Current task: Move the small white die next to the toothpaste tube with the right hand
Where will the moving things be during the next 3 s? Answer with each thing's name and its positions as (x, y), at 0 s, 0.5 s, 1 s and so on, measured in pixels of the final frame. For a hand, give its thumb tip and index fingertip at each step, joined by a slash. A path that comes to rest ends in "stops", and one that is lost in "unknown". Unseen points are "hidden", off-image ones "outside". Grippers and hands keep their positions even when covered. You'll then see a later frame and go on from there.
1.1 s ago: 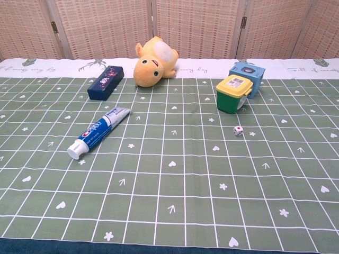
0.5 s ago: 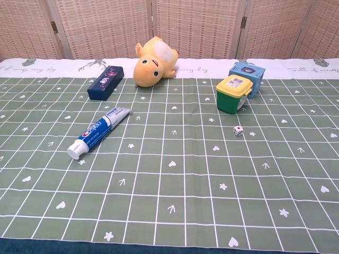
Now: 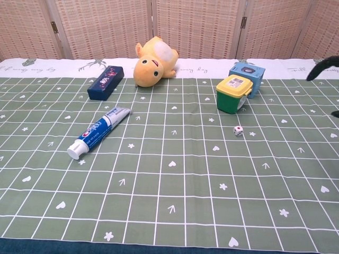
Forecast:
small white die: (238, 131) (238, 131) (238, 131) (238, 131) (226, 128) (194, 117) (155, 116)
right robot hand: (332, 114)/(308, 79) (259, 126)/(246, 109) (242, 132)/(233, 120) (240, 135)/(235, 125) (232, 121)/(229, 102) (220, 78)/(212, 29) (250, 68)/(234, 15)

